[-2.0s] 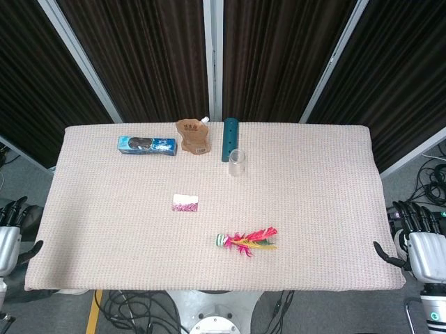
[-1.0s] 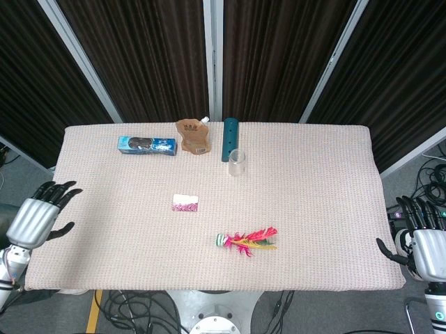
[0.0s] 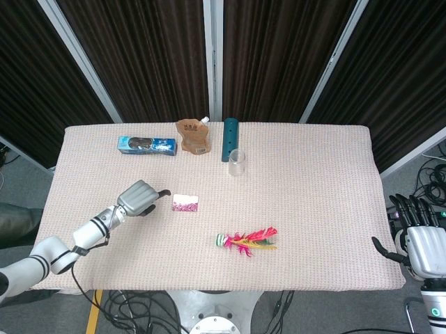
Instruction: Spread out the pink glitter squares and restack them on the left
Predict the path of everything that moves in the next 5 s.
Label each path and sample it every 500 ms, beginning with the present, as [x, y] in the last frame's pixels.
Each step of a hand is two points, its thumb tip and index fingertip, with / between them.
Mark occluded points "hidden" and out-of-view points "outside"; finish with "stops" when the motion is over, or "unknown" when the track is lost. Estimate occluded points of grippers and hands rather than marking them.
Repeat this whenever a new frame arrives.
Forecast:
pink glitter square: [185, 203] [185, 203] [186, 203] [171, 205] [157, 206] hidden hidden hidden [157, 206] hidden [157, 206]
pink glitter square: hidden hidden hidden [185, 203] [185, 203] [185, 203] [185, 203] [185, 212] [187, 222] [185, 226] [185, 226]
left robot hand: [154, 206]/[170, 193] [169, 209]/[185, 196] [174, 212]/[189, 201] [155, 213]/[170, 202] [145, 211]/[161, 197] [164, 212]/[180, 200] [169, 212]/[184, 200] [170, 218]/[186, 208] [173, 222]/[189, 213] [171, 216]/[186, 200] [171, 214]/[184, 191]
right robot hand: [373, 237]/[390, 196] [375, 238]/[393, 197] [377, 239]/[394, 198] [376, 239]/[394, 198] [378, 241]/[396, 199] [381, 241]/[400, 201] [383, 242]/[401, 202] [383, 242]/[402, 202] [385, 243]/[405, 202] stops

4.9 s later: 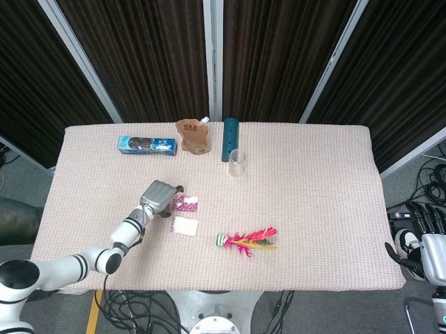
pink glitter square: [185, 203] [185, 203] [185, 203] [185, 203] [179, 202] [156, 205] stops
left robot hand: [170, 214]/[183, 191] [177, 212]/[187, 191] [179, 212]/[189, 194] [179, 212]/[189, 195] [172, 211]/[180, 194] [148, 215]/[156, 196] [147, 216]/[154, 197] [150, 216]/[156, 197] [151, 216]/[158, 198] [166, 224]/[177, 203] [175, 233]/[187, 212]

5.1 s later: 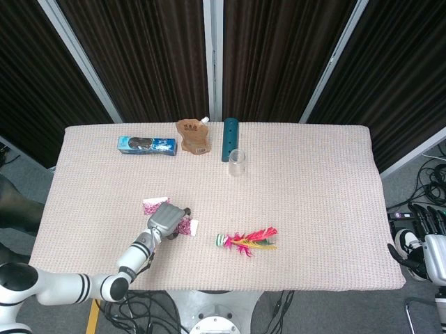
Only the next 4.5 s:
pink glitter square: [185, 226] [185, 226] [181, 224] [167, 216] [152, 207] [156, 206] stops
left robot hand: [177, 235]/[189, 214] [177, 236]/[189, 216] [175, 233]/[185, 215] [161, 225]/[169, 207] [146, 217]/[151, 198] [148, 216]/[153, 197] [149, 216]/[155, 196] [151, 216]/[156, 198] [134, 200]/[137, 175] [89, 200]/[87, 170]

